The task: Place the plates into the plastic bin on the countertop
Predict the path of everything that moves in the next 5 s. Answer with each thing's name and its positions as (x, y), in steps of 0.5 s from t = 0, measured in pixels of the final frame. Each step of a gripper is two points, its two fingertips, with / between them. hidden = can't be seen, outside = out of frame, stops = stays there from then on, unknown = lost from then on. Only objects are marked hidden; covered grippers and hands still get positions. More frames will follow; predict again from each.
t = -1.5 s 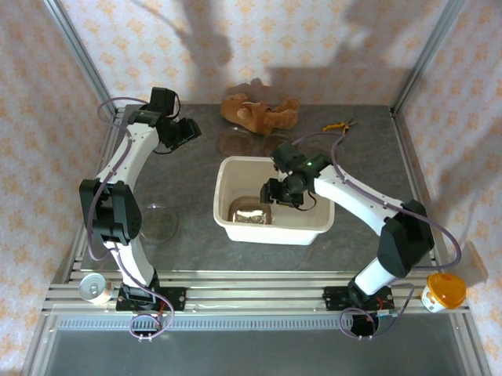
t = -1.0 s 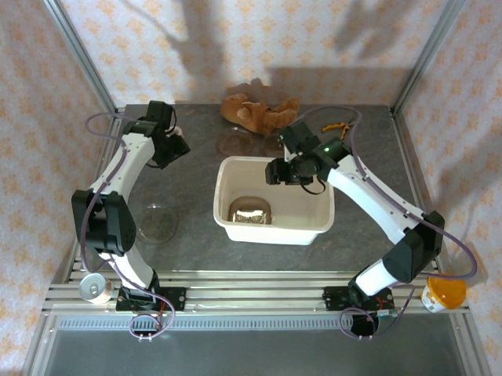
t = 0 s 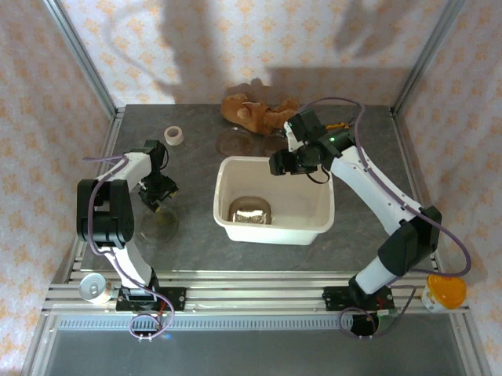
clear plastic plate: (157, 224) (156, 222) (155, 220) (154, 218) (164, 185) (174, 152) (184, 119) (195, 112) (197, 111) (200, 112) (202, 113)
robot's left gripper: (158, 209)/(170, 198) (163, 212)/(172, 204) (166, 210)/(171, 205) (169, 202)/(169, 202) (169, 161)/(169, 161) (173, 123)/(173, 123) (190, 100)/(190, 100) (199, 90)/(199, 90) (199, 89)/(199, 89) (200, 93)/(200, 93) (201, 94)/(201, 94)
robot's right gripper: (274, 169)/(291, 167) (275, 169)/(292, 167) (274, 169)/(291, 168) (274, 170)/(291, 168) (271, 165)/(288, 163) (262, 140)/(279, 138) (240, 132)/(256, 125) (222, 132)/(237, 124) (223, 120)/(237, 114) (218, 120)/(229, 115) (222, 116)/(225, 114)

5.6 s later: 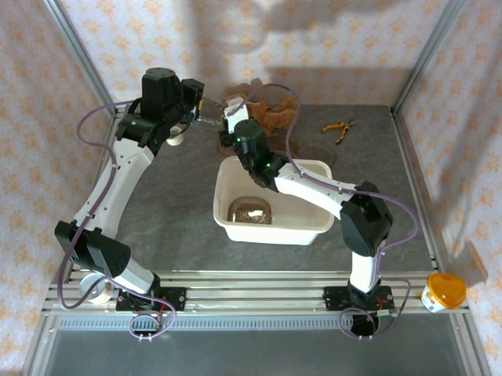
clear plastic plate: (206, 114) (236, 106) (267, 118) (271, 164) (262, 182) (253, 201) (250, 209) stops
robot's left gripper: (199, 98)/(201, 87) (188, 90)/(193, 75) (179, 104)/(188, 91) (184, 122)/(195, 111) (185, 132)/(196, 122) (184, 134)/(196, 125) (184, 136)/(196, 127) (185, 138)/(196, 129) (186, 142)/(198, 133) (192, 153)/(206, 147) (208, 168)/(224, 167)
robot's right gripper: (227, 114)/(228, 114) (260, 112)/(260, 112) (297, 120)/(297, 120) (294, 167)/(294, 167) (284, 183)/(285, 184) (275, 200)/(275, 200) (271, 208)/(271, 208) (269, 212)/(270, 213) (267, 212)/(278, 213) (272, 190)/(288, 189) (291, 157)/(307, 157)

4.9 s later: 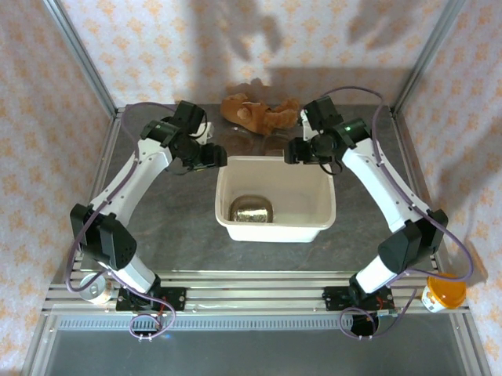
clear plastic plate: (252, 211) (252, 211) (249, 211) (246, 211) (244, 211) (244, 211) (243, 212) (236, 212) (220, 212) (210, 211) (210, 211)
white plastic bin: (275, 198) (275, 198) (274, 198) (270, 198) (267, 197) (267, 197) (266, 198) (259, 198) (240, 198) (228, 197) (228, 197)
brown translucent plate: (252, 212) (252, 212) (249, 212) (246, 212) (244, 212) (244, 212) (243, 212) (236, 213) (220, 213) (210, 212) (210, 212)
robot's left gripper: (207, 166)/(223, 164) (215, 178)/(231, 178) (211, 175)/(221, 175) (200, 174)/(207, 175) (179, 173)/(188, 174) (193, 180)/(210, 182) (203, 185)/(218, 187) (201, 185)/(207, 186) (184, 184)/(189, 184) (166, 181)/(180, 182) (160, 168)/(177, 169)
robot's right gripper: (289, 158)/(305, 157) (305, 158)/(321, 159) (327, 157)/(343, 162) (325, 162)/(340, 168) (323, 162)/(337, 168) (322, 162)/(336, 168) (322, 162)/(335, 168) (320, 163)/(334, 169) (329, 161)/(342, 168) (327, 156)/(338, 162) (326, 156)/(334, 161)

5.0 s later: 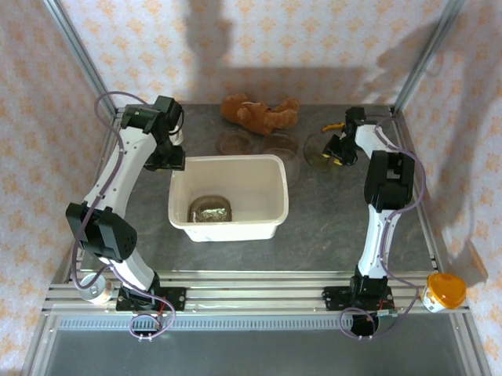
clear plastic plate: (321, 151) (323, 150) (318, 155) (318, 155) (318, 155) (318, 156) (316, 156) (316, 155) (329, 136) (309, 122) (305, 124)
robot's left gripper: (160, 168)/(177, 169) (161, 165)/(178, 165) (162, 167)/(178, 166) (161, 166)/(178, 166) (161, 166)/(178, 165) (162, 164)/(179, 163) (162, 164)/(178, 162) (165, 150)/(182, 149) (208, 124)/(226, 123) (259, 124)/(276, 124) (268, 120)/(284, 120)
robot's right gripper: (326, 156)/(334, 161) (326, 158)/(335, 163) (327, 153)/(337, 158) (328, 158)/(338, 163) (329, 158)/(339, 164) (329, 163)/(336, 167) (331, 163)/(333, 165) (334, 160)/(334, 160) (349, 139)/(349, 140) (332, 125)/(332, 125) (329, 128)/(329, 128)

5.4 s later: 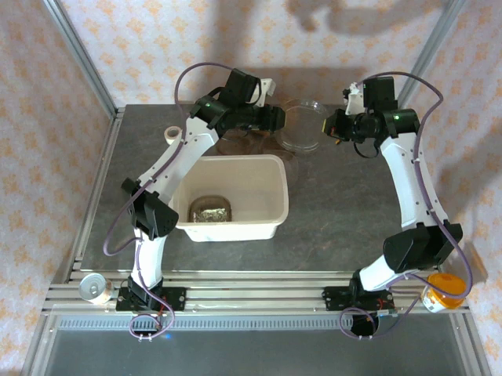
clear plastic plate: (302, 125) (298, 126) (297, 126) (285, 139) (240, 157) (242, 188) (248, 196) (254, 204) (253, 207) stops
robot's left gripper: (272, 120)/(283, 120) (275, 121)/(278, 121) (275, 121)/(275, 121) (266, 133)/(266, 133) (217, 154)/(217, 154) (220, 185)/(220, 185) (233, 193)/(233, 193) (235, 200)/(235, 200) (234, 204)/(234, 204) (230, 201)/(237, 200) (223, 188)/(237, 187)
robot's right gripper: (325, 129)/(325, 129) (323, 130)/(323, 130) (320, 130)/(320, 130) (307, 120)/(330, 128) (320, 121)/(343, 132) (320, 128)/(342, 140) (319, 135)/(342, 147) (318, 136)/(341, 149) (315, 138)/(337, 151) stops

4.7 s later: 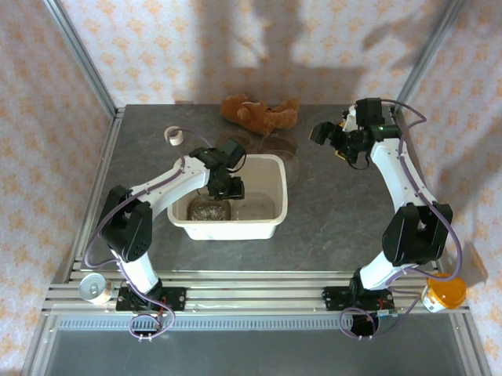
clear plastic plate: (279, 168) (279, 168) (279, 168) (279, 168) (279, 168) (278, 168) (277, 168) (277, 168) (293, 167) (314, 146) (318, 130)
robot's left gripper: (228, 198)/(238, 197) (218, 184)/(233, 183) (211, 156)/(228, 155) (212, 145)/(228, 142) (211, 148)/(227, 145) (210, 150)/(226, 148) (209, 152)/(225, 150) (209, 154)/(225, 152) (212, 152)/(227, 150) (216, 146)/(232, 144) (240, 136)/(257, 135)
robot's right gripper: (313, 139)/(335, 152) (313, 139)/(335, 152) (319, 142)/(342, 154) (306, 163)/(323, 171) (294, 171)/(308, 175) (292, 174)/(300, 175) (293, 174)/(295, 174) (294, 170)/(294, 170) (311, 168)/(311, 168) (333, 157)/(334, 158) (329, 132)/(329, 132)

